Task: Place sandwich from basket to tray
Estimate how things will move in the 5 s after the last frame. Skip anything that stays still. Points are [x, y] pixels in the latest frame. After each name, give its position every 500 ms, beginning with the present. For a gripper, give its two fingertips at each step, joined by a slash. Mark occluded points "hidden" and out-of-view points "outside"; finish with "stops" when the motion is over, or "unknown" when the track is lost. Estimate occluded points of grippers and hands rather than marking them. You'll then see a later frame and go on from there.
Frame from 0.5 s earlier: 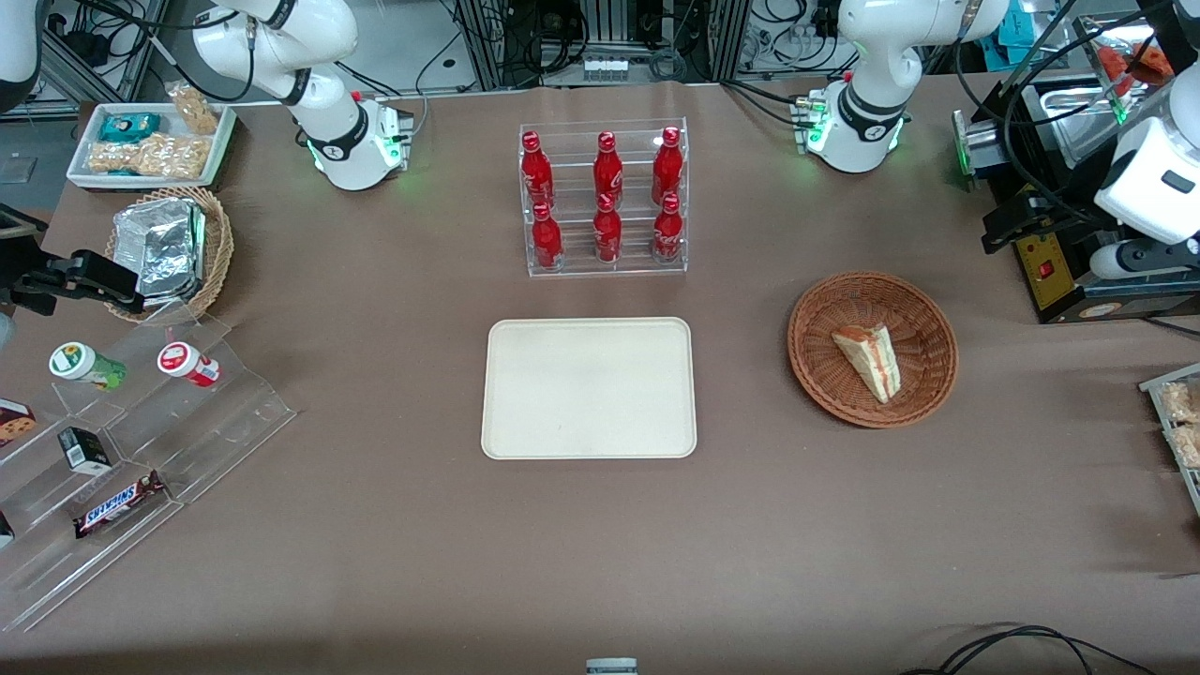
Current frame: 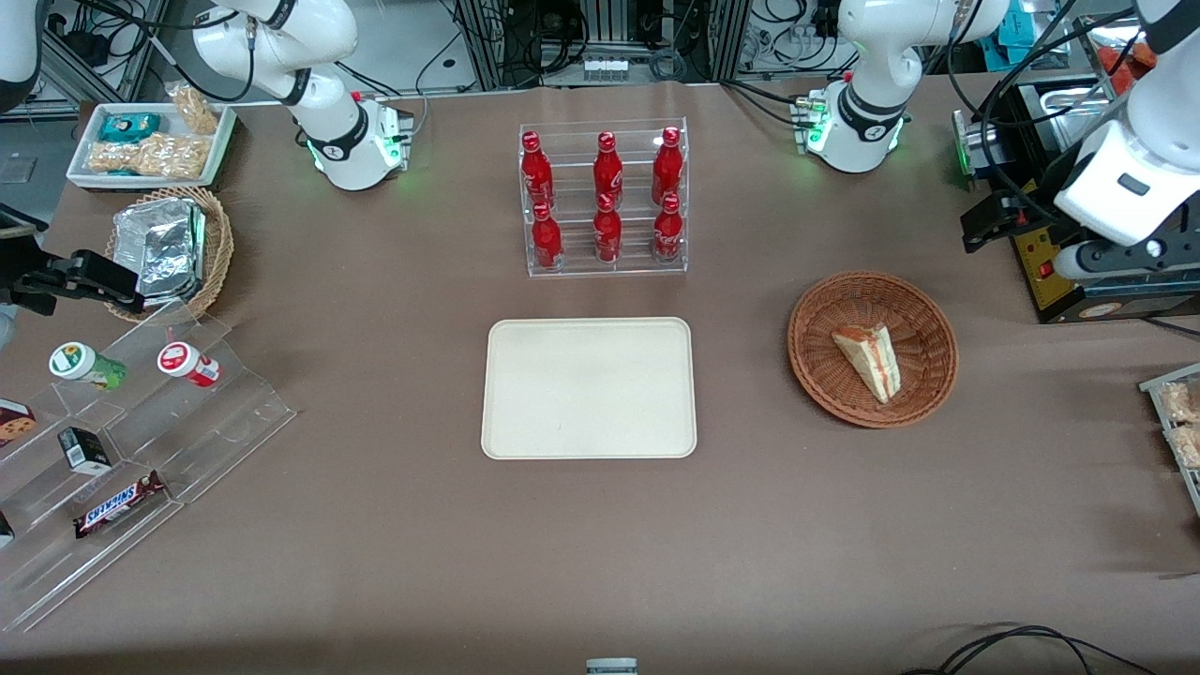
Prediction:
triangular sandwich: [870, 360] [870, 360] [870, 360] [870, 360] [870, 360] [870, 359] [839, 354] [697, 343] [639, 354] [599, 370] [593, 371]
gripper: [969, 247]/[1047, 238] [927, 301]/[989, 274] [888, 338]/[936, 308] [880, 351]/[918, 318] [866, 358]/[903, 326] [854, 360]/[883, 334] [853, 342]/[868, 332] [698, 304]/[707, 303] [627, 340]/[635, 339] [594, 346]/[602, 345] [579, 351]/[611, 346]

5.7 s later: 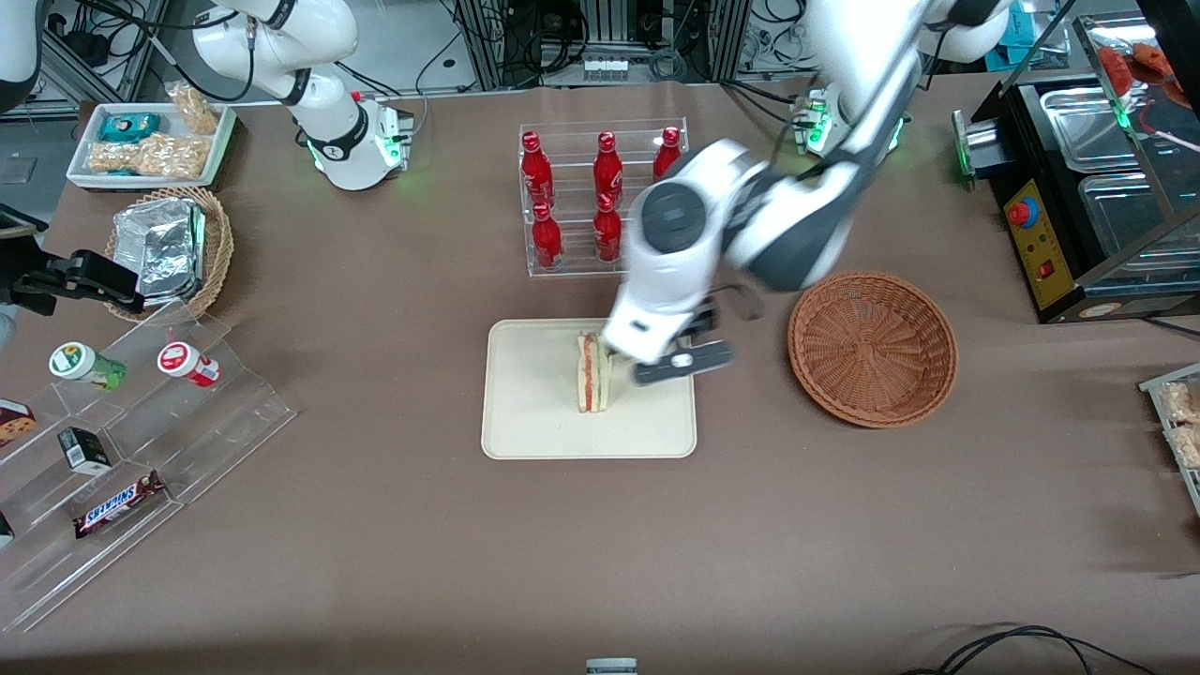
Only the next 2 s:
gripper: [633, 353]/[691, 338] [854, 299]/[924, 281] [993, 230]/[1074, 215] [998, 210]/[1077, 197] [1003, 219]/[1083, 206]

